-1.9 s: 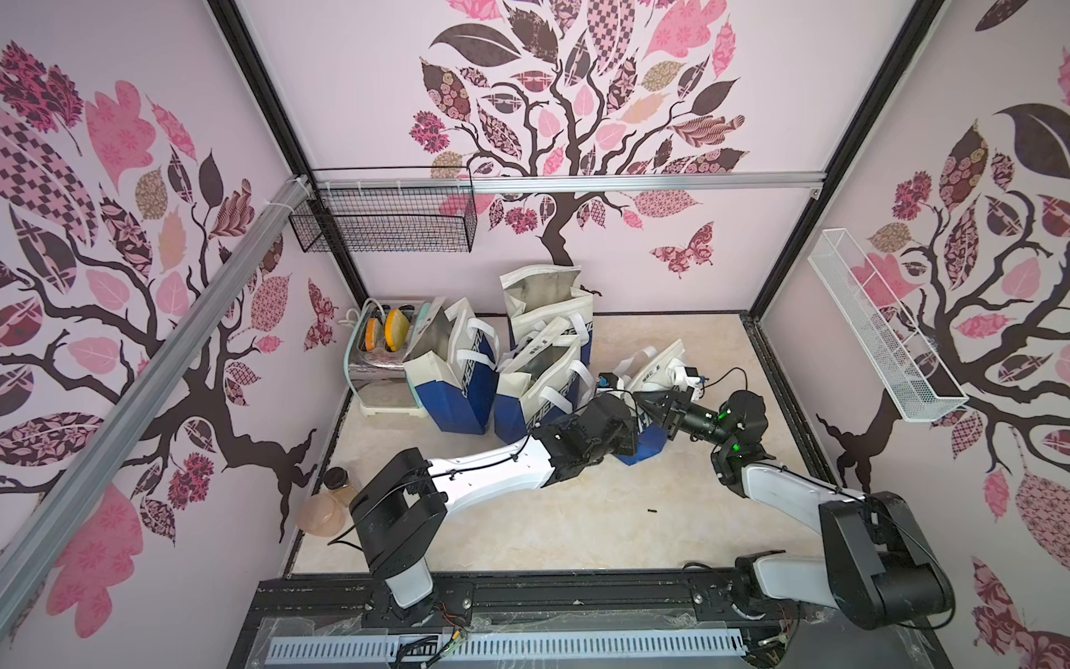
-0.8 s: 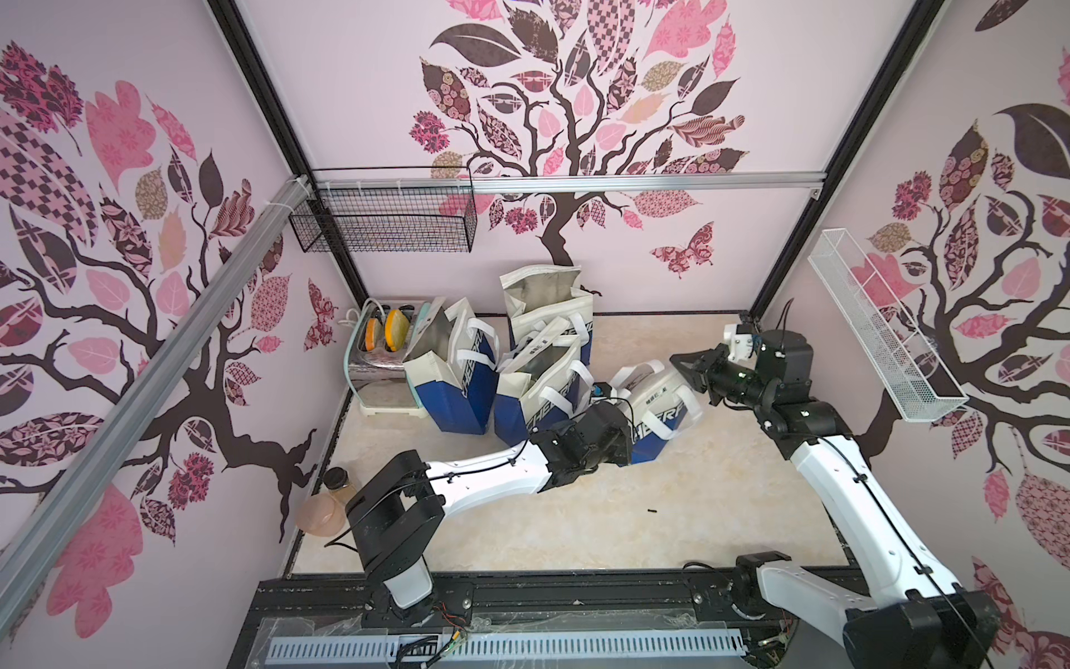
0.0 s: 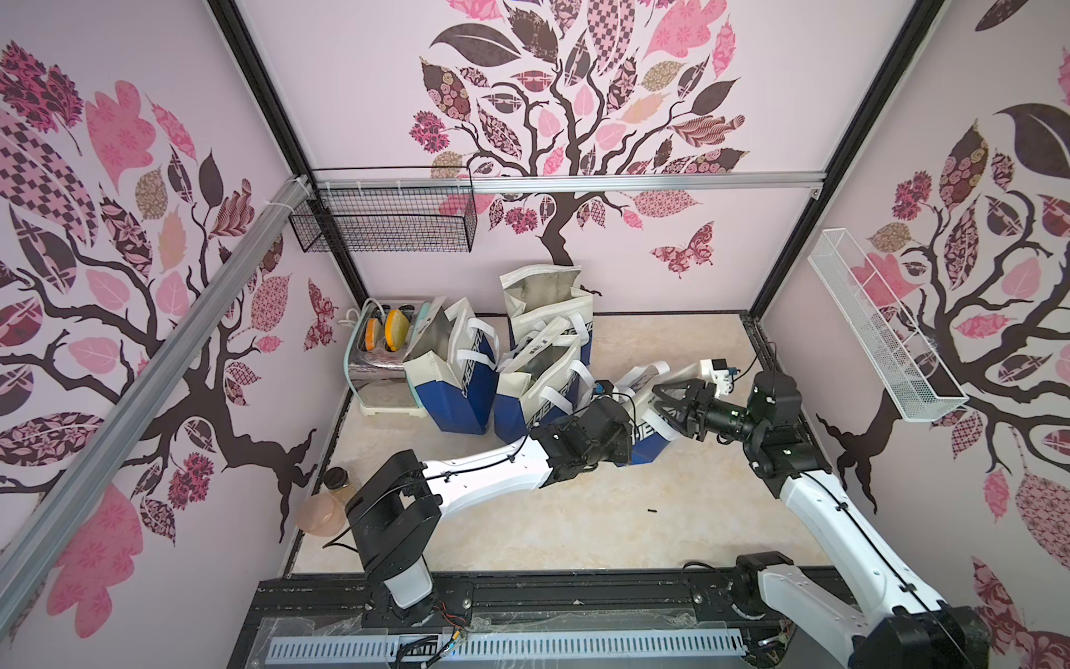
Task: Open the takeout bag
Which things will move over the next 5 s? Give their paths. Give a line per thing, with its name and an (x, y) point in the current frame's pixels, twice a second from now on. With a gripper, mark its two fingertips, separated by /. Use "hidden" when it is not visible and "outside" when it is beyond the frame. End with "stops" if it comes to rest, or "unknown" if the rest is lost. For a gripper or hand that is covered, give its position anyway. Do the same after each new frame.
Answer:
blue and white takeout bag: (650, 413) (648, 412) (646, 411) (643, 407) (638, 399) (636, 394) (644, 396) (654, 400) (645, 406) stops
robot's right gripper: (653, 389)/(655, 404) (642, 405)/(640, 419) (637, 401)/(634, 412) (636, 391)/(633, 399) (626, 383)/(624, 385) (626, 368)/(626, 368) (643, 357)/(643, 357) (665, 348)/(665, 348) (646, 356)/(647, 358) (659, 347)/(678, 353) (668, 387)/(689, 366)

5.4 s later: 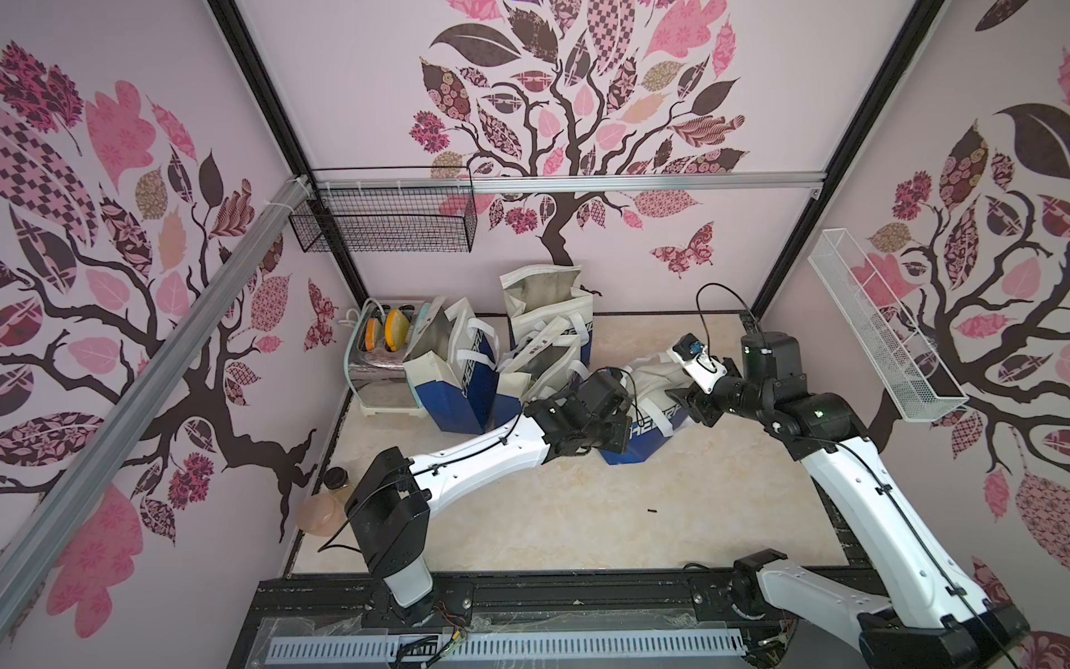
blue and white takeout bag: (642, 411) (641, 412) (638, 414) (636, 414) (638, 411) (653, 416) (661, 423) (650, 425) (641, 429) stops
robot's left gripper: (624, 431)/(624, 431) (622, 431)/(622, 431) (620, 425)/(621, 425) (620, 424)/(620, 424) (618, 420)/(619, 421) (618, 411)/(618, 411) (610, 420)/(610, 420) (599, 430)/(599, 430) stops
robot's right gripper: (666, 393)/(683, 373) (657, 384)/(671, 366) (654, 381)/(662, 372) (643, 374)/(652, 363) (645, 359)/(645, 359) (663, 349)/(664, 348) (681, 344)/(682, 343) (660, 394)/(671, 387) (663, 417)/(679, 410) (663, 393)/(678, 387) (679, 377)/(680, 376)

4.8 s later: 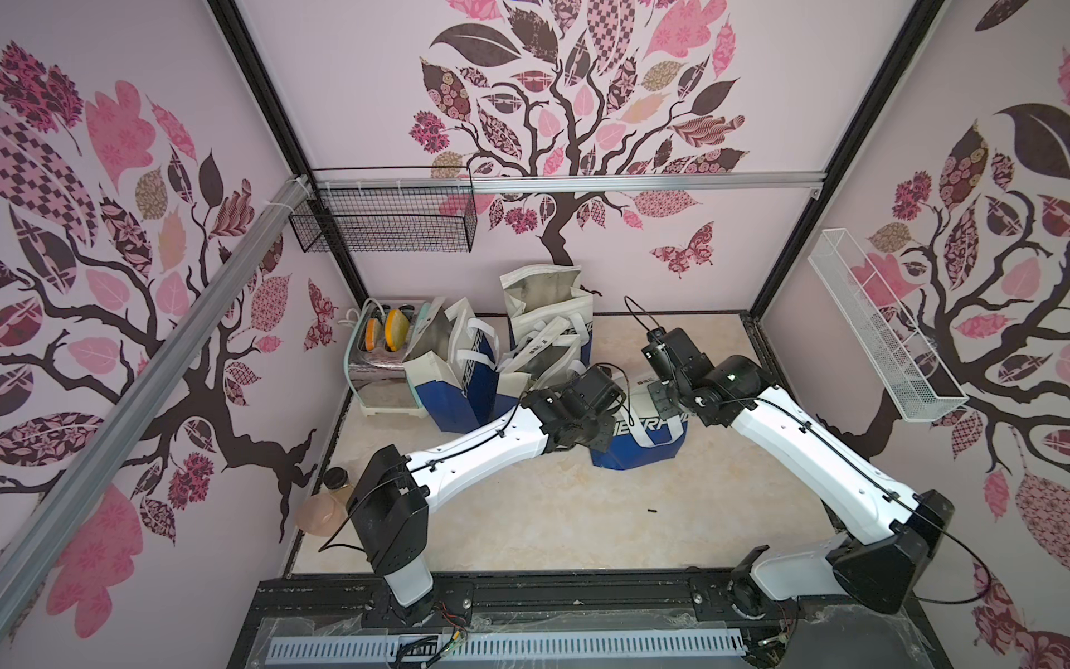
blue and white takeout bag: (637, 426) (638, 433) (639, 432) (637, 433) (637, 433) (640, 428) (644, 421) (641, 416) (635, 405) (631, 382) (630, 374)
robot's left gripper: (598, 429)/(598, 429) (590, 439)/(590, 439) (592, 432)/(592, 432) (594, 430)/(594, 430) (595, 428)/(595, 428) (597, 426)/(597, 426) (601, 419)/(601, 419) (604, 412)/(604, 412) (586, 426)/(586, 426) (610, 408)/(611, 408) (603, 395)/(632, 399)
robot's right gripper: (673, 388)/(674, 388) (703, 344)/(704, 343) (688, 397)/(710, 388) (668, 426)/(691, 412) (656, 411)/(677, 396) (661, 404)/(678, 392) (679, 376)/(680, 375) (682, 356)/(683, 356) (679, 341)/(683, 336) (684, 378)/(720, 366) (701, 409)/(747, 404)

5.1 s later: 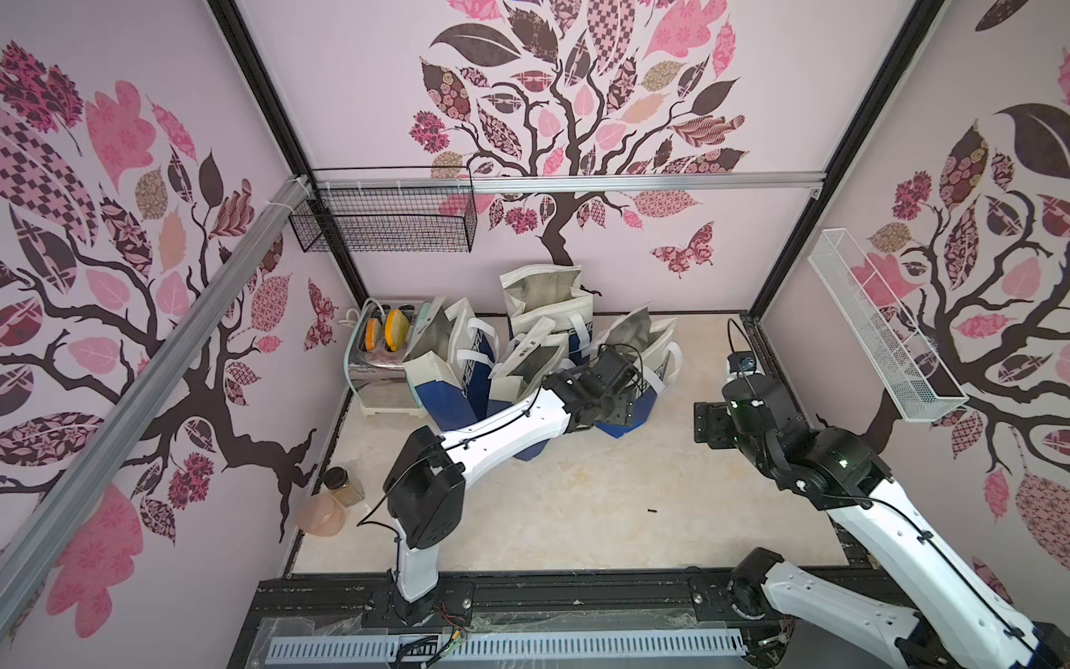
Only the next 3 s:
robot's left gripper: (595, 401)/(628, 406) (564, 423)/(601, 452) (417, 411)/(463, 402) (388, 423)/(429, 404) (391, 421)/(430, 405) (400, 407)/(439, 397) (406, 404)/(445, 397)
robot's right gripper: (696, 408)/(745, 404) (690, 399)/(743, 399) (757, 394)/(807, 415) (728, 398)/(771, 413) (702, 399)/(742, 409) (692, 396)/(731, 402) (692, 395)/(732, 402)

